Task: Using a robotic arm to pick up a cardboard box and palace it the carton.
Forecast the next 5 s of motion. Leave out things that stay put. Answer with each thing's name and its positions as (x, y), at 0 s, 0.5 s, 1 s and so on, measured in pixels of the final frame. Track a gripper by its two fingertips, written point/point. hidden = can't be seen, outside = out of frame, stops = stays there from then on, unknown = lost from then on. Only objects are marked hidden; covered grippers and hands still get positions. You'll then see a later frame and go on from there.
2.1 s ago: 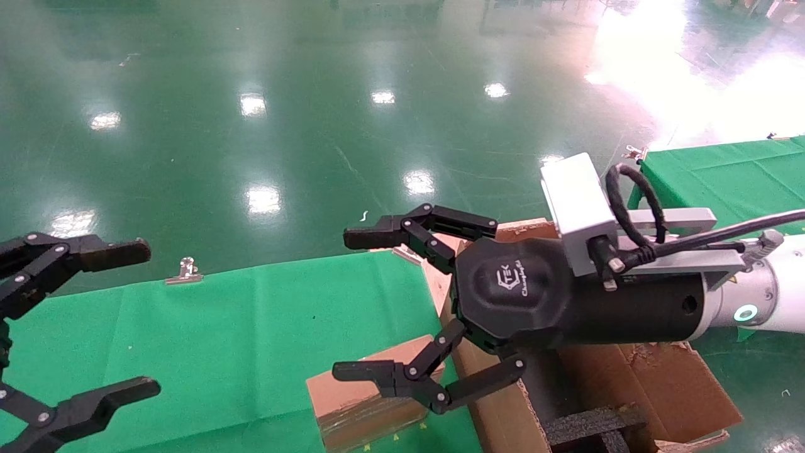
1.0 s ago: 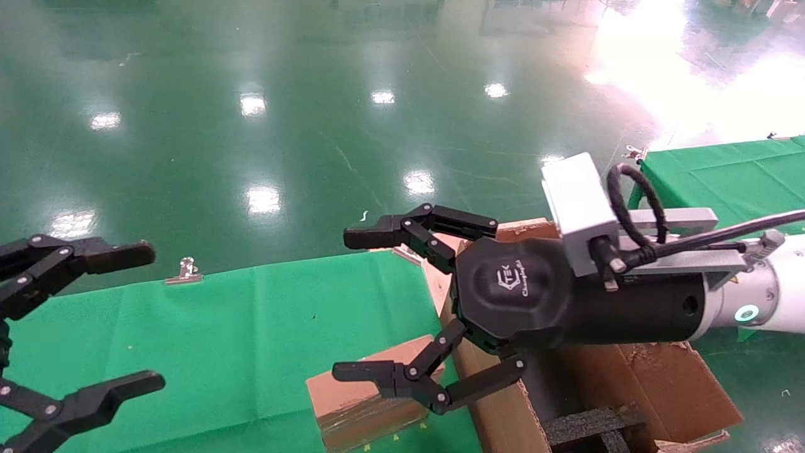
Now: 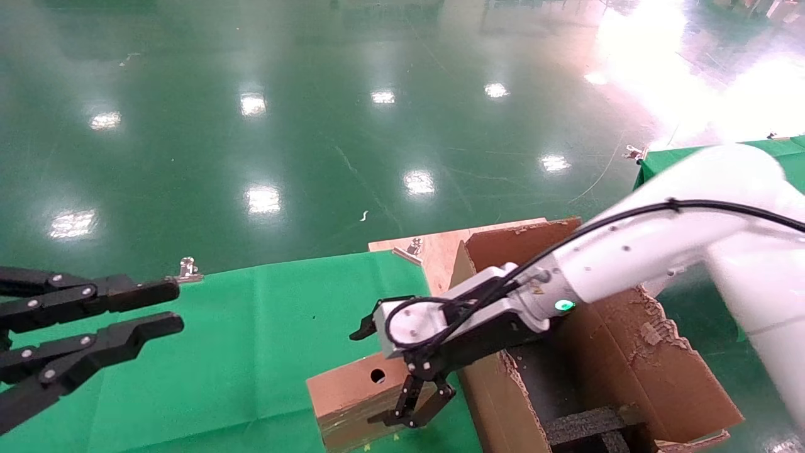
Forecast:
small cardboard box: (375, 393) (375, 393) (375, 393) (374, 393) (372, 360) (375, 300) (404, 232) (479, 224) (604, 264) (608, 297) (611, 306)
robot's left gripper: (115, 332)/(111, 295) (116, 317)/(115, 308) (116, 320)/(115, 305) (113, 341)/(107, 288) (99, 371)/(89, 269) (89, 384)/(80, 263) stops
robot's right gripper: (377, 409)/(361, 345) (390, 402)/(364, 346) (390, 402)/(364, 348) (383, 397)/(364, 356) (374, 381)/(364, 360) (379, 292)/(374, 277) (407, 235)/(402, 220) (492, 215)/(490, 200) (603, 261)/(603, 247) (623, 296)/(624, 283) (623, 298)/(627, 289)

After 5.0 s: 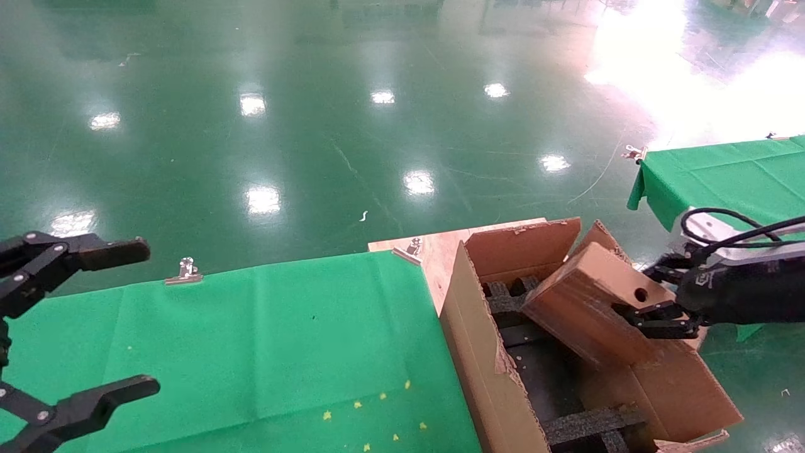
small cardboard box: (611, 306) (635, 300) (637, 305) (638, 318) (625, 326) (613, 334) (602, 341) (595, 349) (594, 349) (590, 352) (586, 357)
robot's right gripper: (623, 298)/(627, 289) (640, 282)/(647, 278) (642, 283)/(649, 280) (647, 302)/(655, 300) (628, 313)/(635, 311) (609, 321)/(616, 320) (598, 331)/(605, 329) (589, 340)/(595, 338) (586, 340)/(594, 338) (582, 335)/(600, 329) (578, 320)/(607, 309)

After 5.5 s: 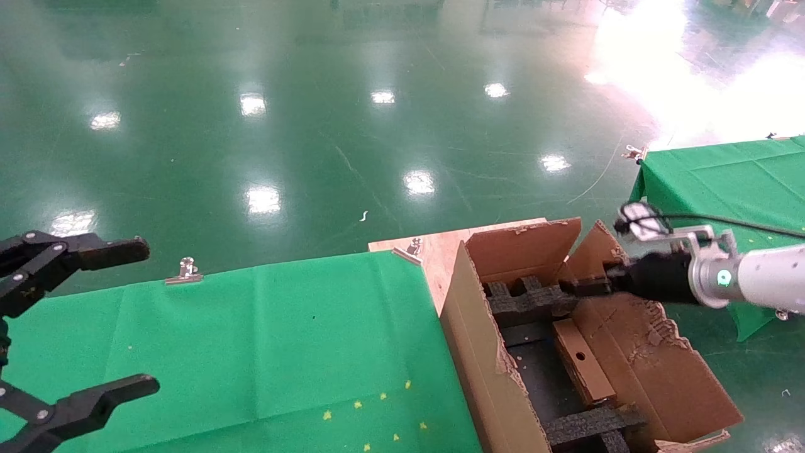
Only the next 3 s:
robot's right gripper: (561, 274)/(595, 260) (508, 221)/(540, 205) (492, 221)/(524, 203) (440, 233)/(467, 207) (391, 254)/(414, 212) (360, 290)/(375, 222) (352, 341)/(358, 241)

